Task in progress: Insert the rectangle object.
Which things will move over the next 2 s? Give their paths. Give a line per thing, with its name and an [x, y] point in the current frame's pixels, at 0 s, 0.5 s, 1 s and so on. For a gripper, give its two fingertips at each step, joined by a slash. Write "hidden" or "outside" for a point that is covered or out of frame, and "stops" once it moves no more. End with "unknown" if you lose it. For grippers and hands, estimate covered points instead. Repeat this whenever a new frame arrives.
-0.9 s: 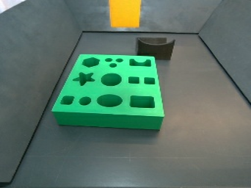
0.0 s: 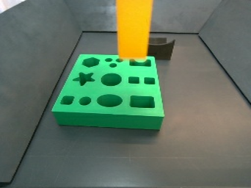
orange rectangular block: [135, 16] [144, 40] [154, 63] [151, 65] [151, 78]
robot gripper: outside outside [140, 60]/[177, 61] [135, 57]/[171, 59] [135, 72]/[170, 73]

